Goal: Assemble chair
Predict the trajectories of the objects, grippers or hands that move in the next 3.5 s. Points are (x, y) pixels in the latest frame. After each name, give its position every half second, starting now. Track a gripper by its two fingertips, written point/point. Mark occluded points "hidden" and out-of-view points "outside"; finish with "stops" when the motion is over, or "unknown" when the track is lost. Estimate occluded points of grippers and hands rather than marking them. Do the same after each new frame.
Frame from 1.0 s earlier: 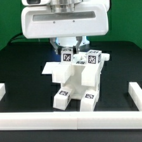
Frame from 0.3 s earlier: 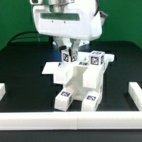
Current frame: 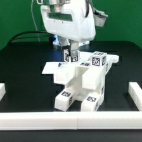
white chair assembly: (83, 79) (86, 80) (87, 80) (87, 80) (87, 80) (86, 80) (86, 80) (88, 81)
white cube nut with tags: (72, 56) (74, 57) (75, 58) (75, 58) (75, 58) (75, 58) (74, 58) (76, 58)
gripper: (67, 53)/(72, 55) (71, 53)/(72, 56) (71, 53)/(77, 56) (67, 53)/(85, 56) (62, 57)/(88, 56) (68, 57)/(81, 57) (70, 57)/(79, 58) (74, 56)/(79, 58)

